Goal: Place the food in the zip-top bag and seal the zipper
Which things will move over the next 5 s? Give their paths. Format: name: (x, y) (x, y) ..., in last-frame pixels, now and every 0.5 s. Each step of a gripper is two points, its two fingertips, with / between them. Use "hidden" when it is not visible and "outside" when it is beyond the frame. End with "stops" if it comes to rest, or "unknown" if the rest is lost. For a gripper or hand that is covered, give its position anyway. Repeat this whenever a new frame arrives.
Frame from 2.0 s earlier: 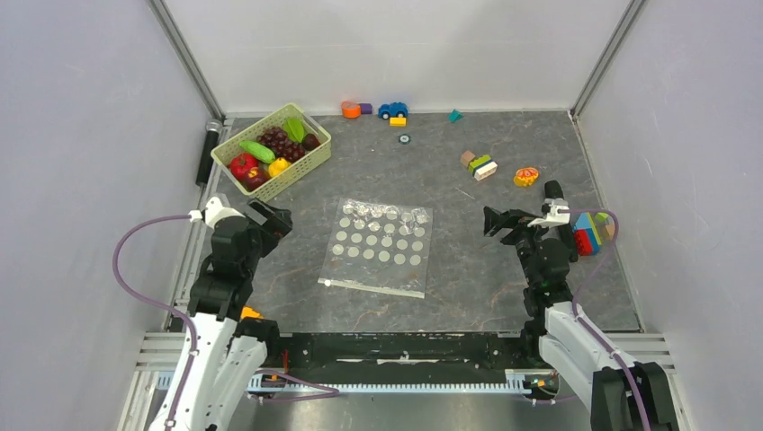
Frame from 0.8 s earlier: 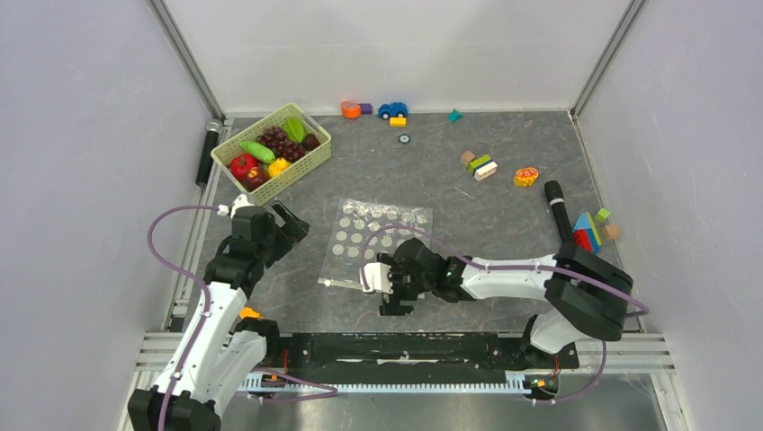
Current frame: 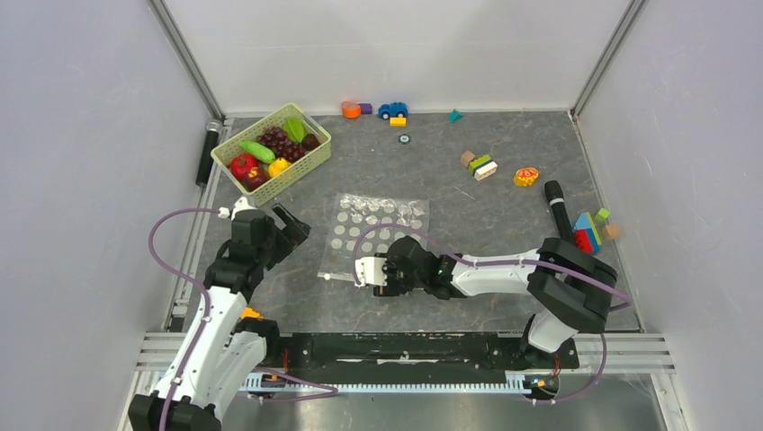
clear dotted zip-top bag: (376, 240) (373, 229) (376, 215) (379, 211) (377, 208) (376, 210) (377, 215) (383, 220) (392, 227) (394, 210) (407, 203)
robot's left gripper: (284, 248)/(307, 227) (284, 248)/(307, 227) (300, 244)/(321, 226) (338, 250)/(363, 241) (345, 234)/(369, 224) (349, 234)/(370, 223) (364, 216)/(364, 216) (387, 216)/(387, 216) (382, 222)/(382, 222) (360, 215)/(361, 215) (356, 197)/(360, 197)
robot's right gripper: (387, 284)/(387, 265) (388, 264)/(388, 263) (391, 238)/(391, 238) (392, 232)/(392, 232) (388, 232)/(388, 232) (386, 230)/(386, 230) (386, 233)/(387, 233) (384, 233)/(405, 215) (395, 214)/(424, 198) (428, 192)/(429, 192) (437, 200)/(439, 199)

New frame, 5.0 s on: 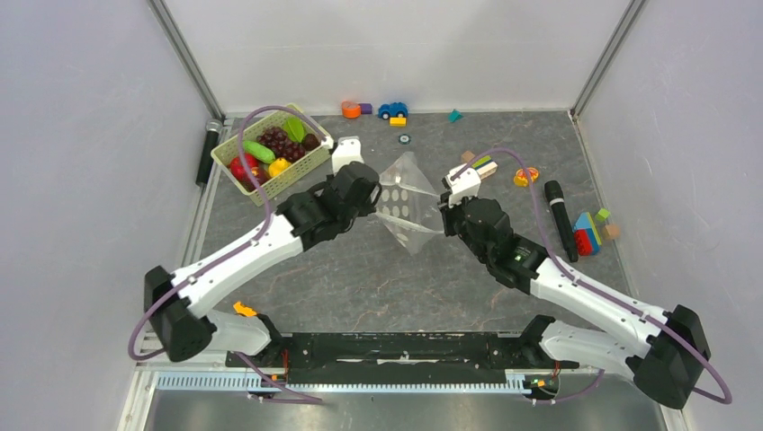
clear dotted zip-top bag: (408, 202) (442, 209) (460, 216) stops
light green basket: (271, 152) (271, 152) (271, 152) (271, 152) (273, 155) (290, 174) (330, 195) (341, 202) stops
yellow fruit: (278, 168) (278, 168) (278, 168) hidden (278, 168) hidden hidden (344, 222) (343, 220) (344, 213) (346, 207)
dark red apple: (254, 177) (254, 177) (254, 177) hidden (256, 181) (270, 205) (304, 225) (315, 231) stops
green cucumber: (258, 151) (258, 151) (258, 151) (258, 151) (258, 151) hidden hidden (324, 194) (323, 194) hidden hidden
purple grape bunch: (281, 143) (281, 143) (281, 143) (281, 143) (284, 146) (303, 165) (345, 187) (354, 196) stops
green starfruit: (294, 129) (294, 129) (294, 129) (294, 129) (297, 132) (314, 149) (360, 173) (371, 181) stops
dark purple fig: (310, 142) (310, 142) (310, 142) (310, 142) (313, 145) (331, 163) (372, 191) (383, 201) stops
robot's left gripper: (361, 194)/(365, 194) (393, 193)/(421, 196) (371, 197)/(404, 200) (264, 181)/(293, 165) (260, 166)/(285, 151) (287, 196)/(310, 181) (332, 224)/(359, 213) (336, 225)/(365, 216) (334, 225)/(359, 219) (341, 221)/(351, 219) (336, 213)/(346, 210)
robot's right gripper: (440, 202)/(441, 201) (455, 204)/(455, 204) (462, 211)/(462, 211) stops

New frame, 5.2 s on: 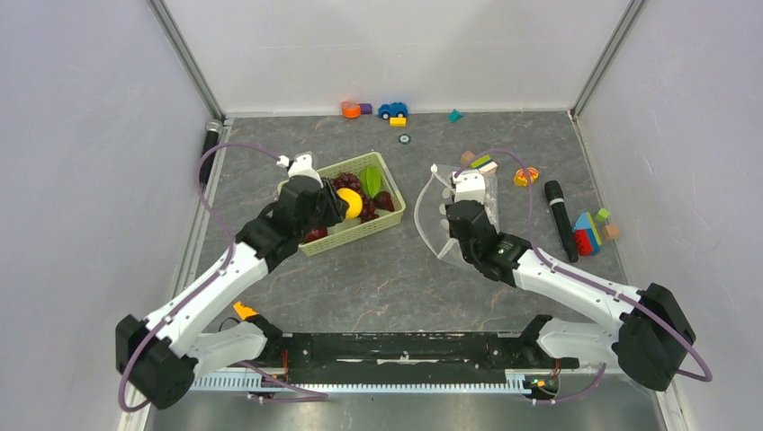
clear dotted zip-top bag: (458, 214) (449, 216) (440, 216) (436, 211) (449, 212) (452, 216) stops
yellow fruit: (347, 204) (392, 212) (426, 218) (425, 216) (449, 234) (470, 248) stops
robot's left gripper: (336, 206)/(346, 204) (398, 219)/(405, 221) (409, 217)/(419, 219) (415, 211)/(425, 213) (422, 216)/(448, 221) (408, 219)/(437, 225) (337, 221)/(371, 214) (297, 233)/(326, 216) (299, 231)/(327, 215) (304, 234)/(329, 221) (307, 229)/(327, 219)
robot's right gripper: (460, 210)/(460, 210) (449, 212)/(449, 212) (441, 214)/(441, 214) (435, 216)/(435, 216) (448, 210)/(448, 210) (461, 212)/(461, 212) stops

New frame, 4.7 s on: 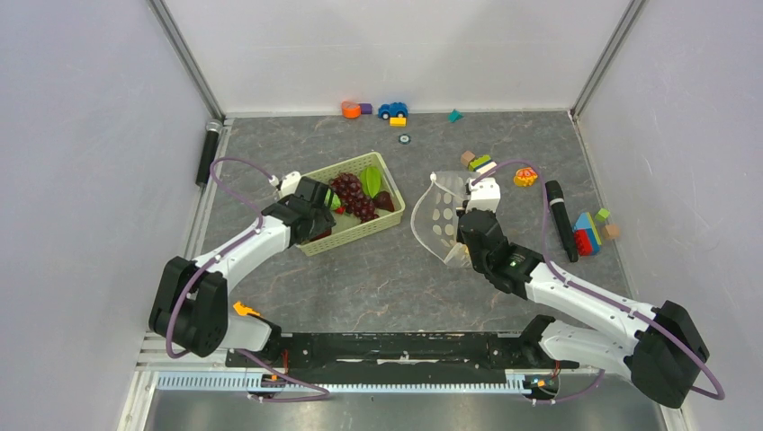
dark red apple: (318, 231) (322, 218) (403, 234) (422, 229) (431, 231) (440, 240) (442, 241) stops
robot's left gripper: (307, 232)/(326, 222) (309, 220)/(329, 209) (391, 230)/(406, 233) (411, 226)/(428, 229) (412, 222)/(437, 226) (402, 221)/(429, 225) (340, 211)/(374, 207) (294, 209)/(323, 195) (319, 209)/(346, 195) (322, 211)/(342, 199) (325, 203)/(337, 195)
robot's right gripper: (466, 213)/(466, 213) (464, 213)/(464, 213) (454, 213)/(454, 213) (444, 212)/(444, 212) (440, 214)/(440, 214) (443, 213)/(443, 213) (445, 215)/(446, 214) (445, 216)/(446, 216) (447, 215)/(448, 215) stops

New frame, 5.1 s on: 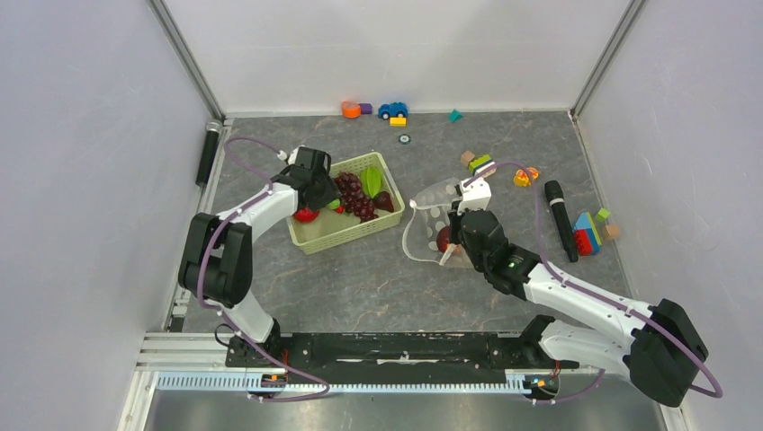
green cucumber: (324, 195) (330, 194) (393, 228) (414, 252) (428, 224) (430, 221) (432, 223) (437, 229) stops
robot's left gripper: (324, 203)/(337, 195) (331, 200)/(344, 193) (389, 237)/(398, 238) (408, 263)/(415, 267) (422, 227)/(433, 229) (412, 214)/(437, 216) (404, 214)/(429, 218) (342, 211)/(375, 206) (284, 205)/(316, 192) (292, 199)/(323, 190) (293, 207)/(323, 199)

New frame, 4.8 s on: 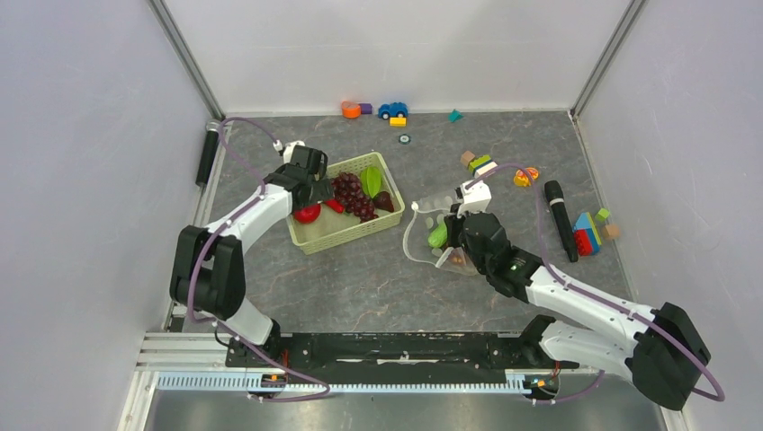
clear dotted zip-top bag: (444, 232) (444, 232) (444, 232) (443, 232) (441, 232) (436, 232) (435, 234) (434, 236) (434, 236) (434, 226) (443, 213)
yellow fruit: hidden hidden hidden hidden hidden (471, 257) (470, 258) (469, 258) (469, 258) (454, 247) (459, 233)
dark red apple: (452, 246) (452, 246) (452, 246) (452, 246) (450, 247) (443, 249) (443, 249) (442, 249) (442, 249) hidden (442, 208)
green cucumber: (440, 235) (440, 235) (440, 235) (440, 235) (437, 236) (432, 233) (430, 232) (428, 231) (428, 231) (423, 217) (430, 193)
red tomato: (306, 210) (310, 212) (313, 213) (324, 206) (397, 235) (413, 243) (418, 250) (422, 256) (422, 256) (429, 245) (448, 237)
robot's left gripper: (292, 204)/(323, 195) (295, 211)/(325, 203) (301, 213)/(327, 206) (306, 197)/(332, 188) (392, 231)/(413, 241) (405, 230)/(430, 241) (408, 231)/(437, 243) (380, 229)/(411, 239) (387, 243)/(402, 247) (405, 232)/(405, 232) (424, 197)/(424, 197)
robot's right gripper: (446, 216)/(447, 216) (446, 216)/(446, 216) (447, 216)/(447, 216) (446, 215)/(447, 215) (442, 216)/(442, 216) (435, 217)/(436, 217) (432, 220)/(432, 220) (433, 219)/(433, 219) (434, 219)/(434, 218) (452, 213)/(452, 213) (476, 199)/(479, 199)

